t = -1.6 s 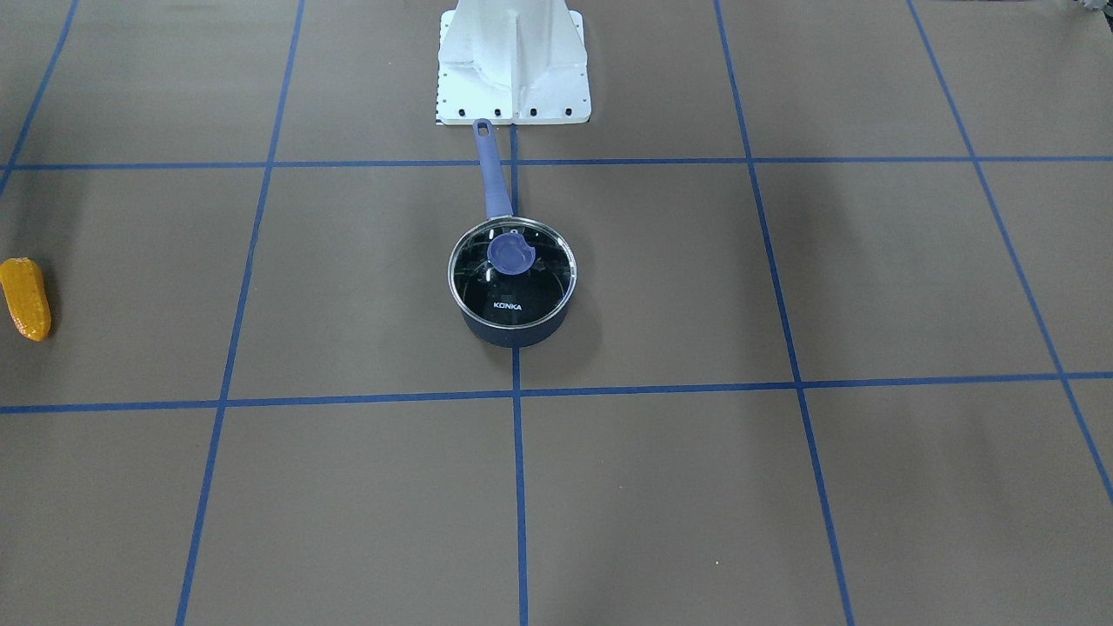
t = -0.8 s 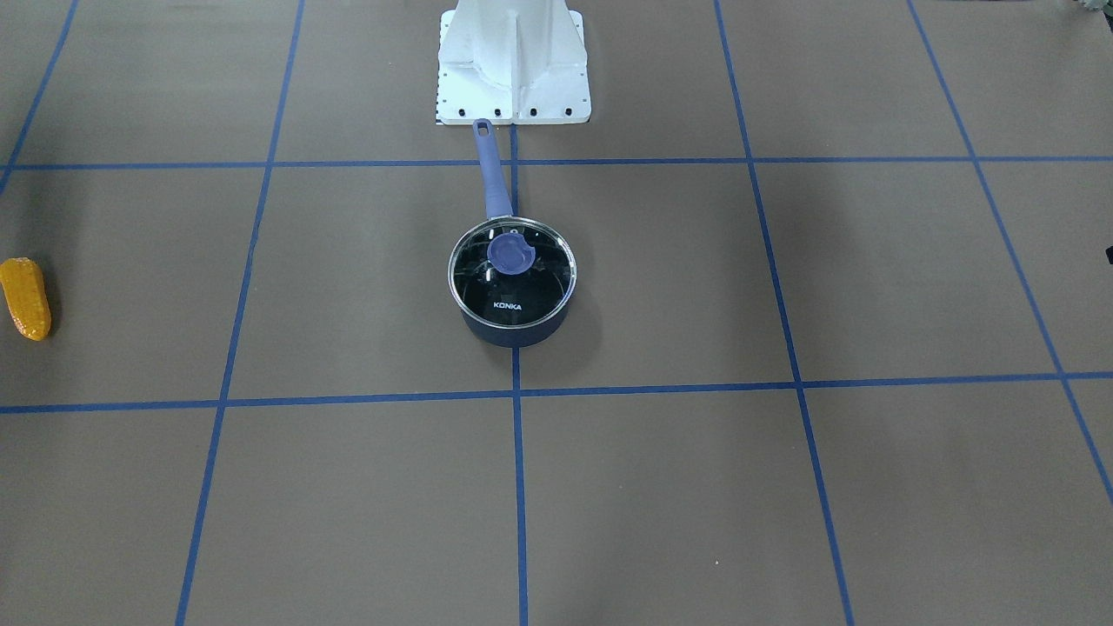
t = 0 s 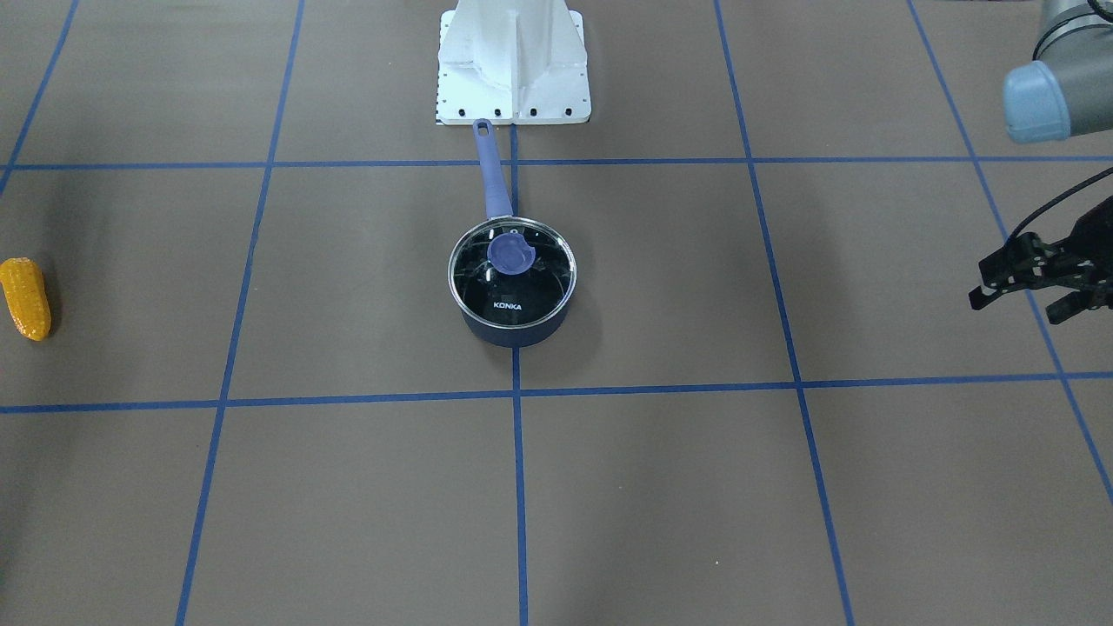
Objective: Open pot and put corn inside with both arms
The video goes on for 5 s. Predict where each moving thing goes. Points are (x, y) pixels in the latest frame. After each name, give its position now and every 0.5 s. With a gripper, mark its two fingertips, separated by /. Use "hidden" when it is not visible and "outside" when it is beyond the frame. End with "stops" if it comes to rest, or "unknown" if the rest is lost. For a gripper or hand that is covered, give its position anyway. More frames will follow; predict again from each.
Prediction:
robot's left gripper: (1049, 317)/(977, 303) (934, 323)/(863, 315) (813, 307)/(741, 304) (730, 289)/(658, 289) (659, 272)/(587, 274) (602, 261)/(532, 265) (568, 260)/(500, 259) (551, 258)/(485, 255) (547, 258)/(484, 255) (541, 261)/(491, 259) (535, 258)/(489, 255)
robot's right gripper: outside outside (16, 272)/outside (41, 263)/outside (64, 255)/outside (55, 248)/outside stops

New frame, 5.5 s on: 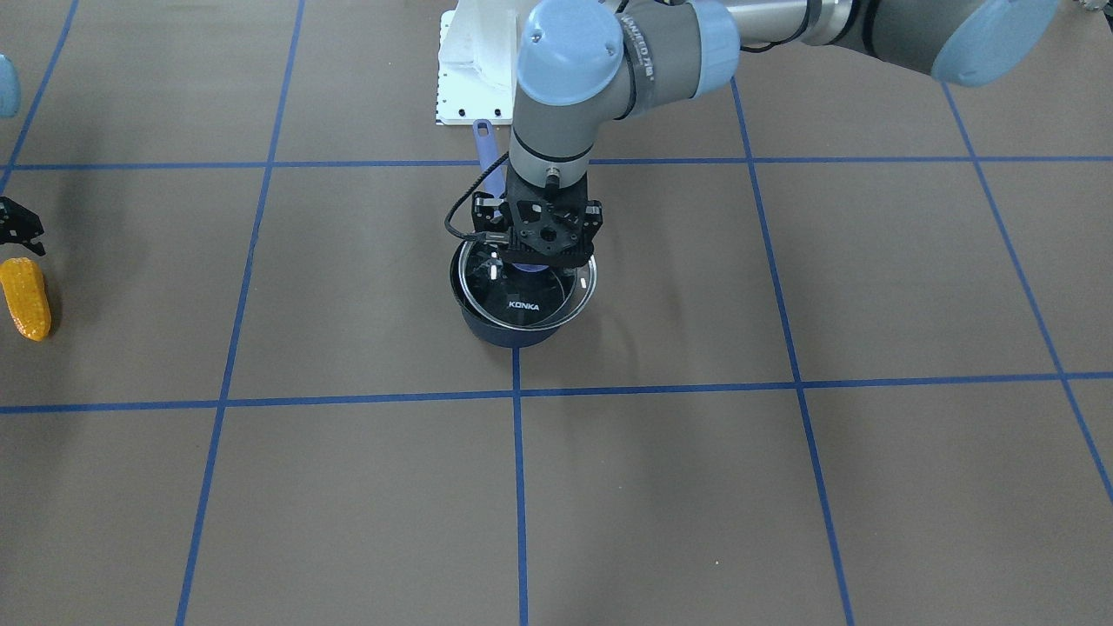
glass pot lid with blue knob: (527, 275) (610, 292) (658, 291) (675, 292) (691, 294) (724, 295) (769, 297) (817, 296) (849, 297) (861, 301) (859, 303)
yellow corn cob: (26, 297) (26, 297) (26, 297) (28, 299) (40, 299) (74, 295) (140, 286) (300, 256) (435, 231) (493, 229) (498, 251)
robot's left gripper: (555, 259)/(507, 256) (638, 276)/(589, 270) (694, 275)/(643, 267) (706, 275)/(655, 267) (712, 277)/(660, 269) (731, 281)/(681, 272) (799, 282)/(750, 270) (853, 290)/(805, 276) (881, 288)/(836, 274) (891, 295)/(849, 280) (900, 290)/(859, 276)
robot's right gripper: (42, 254)/outside (40, 270)/outside (46, 275)/outside (52, 277)/(2, 296) (50, 287)/(19, 299) (74, 287)/(44, 300) (157, 265)/(126, 277) (338, 234)/(309, 245) (461, 211)/(433, 225) (508, 203)/(481, 217) (533, 197)/(479, 225)

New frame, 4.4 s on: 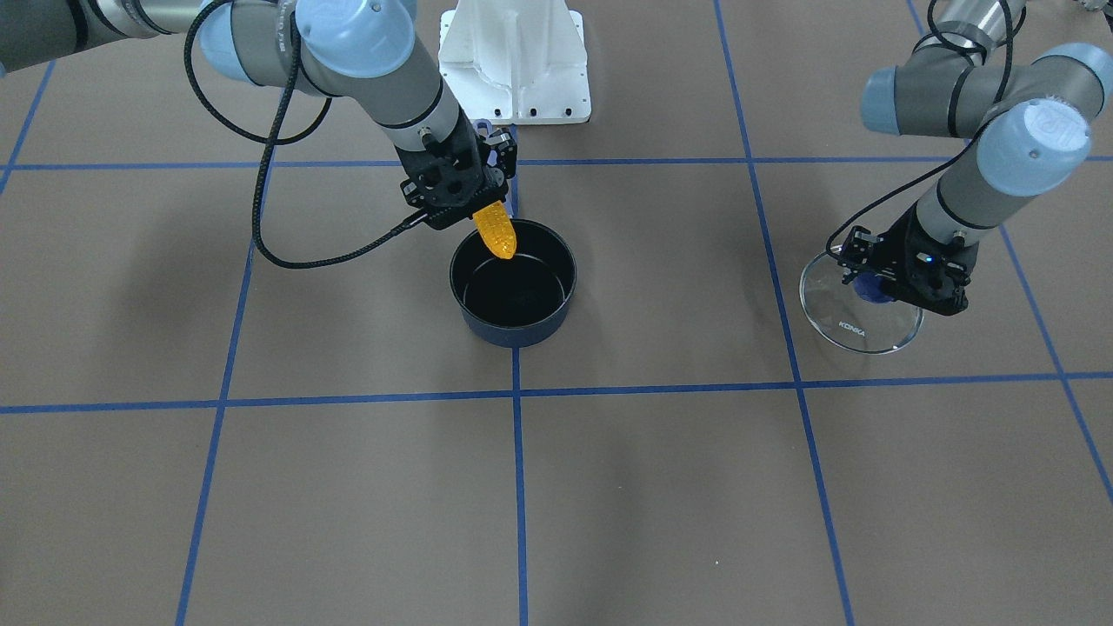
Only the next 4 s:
yellow corn cob: (492, 224) (497, 246) (502, 269) (506, 287) stops
robot's left gripper: (891, 295)/(848, 280) (899, 290)/(858, 276) (901, 290)/(858, 275) (916, 292)/(856, 272) (1003, 297)/(937, 277) (1073, 287)/(1007, 267) (1086, 287)/(1020, 268) (1091, 286)/(1024, 268) outside/(1056, 255)
robot's right gripper: (502, 204)/(475, 218) (530, 199)/(484, 222) (533, 202)/(472, 233) (525, 215)/(464, 245) (455, 269)/(387, 292) (340, 317)/(264, 331) (75, 348)/outside outside outside

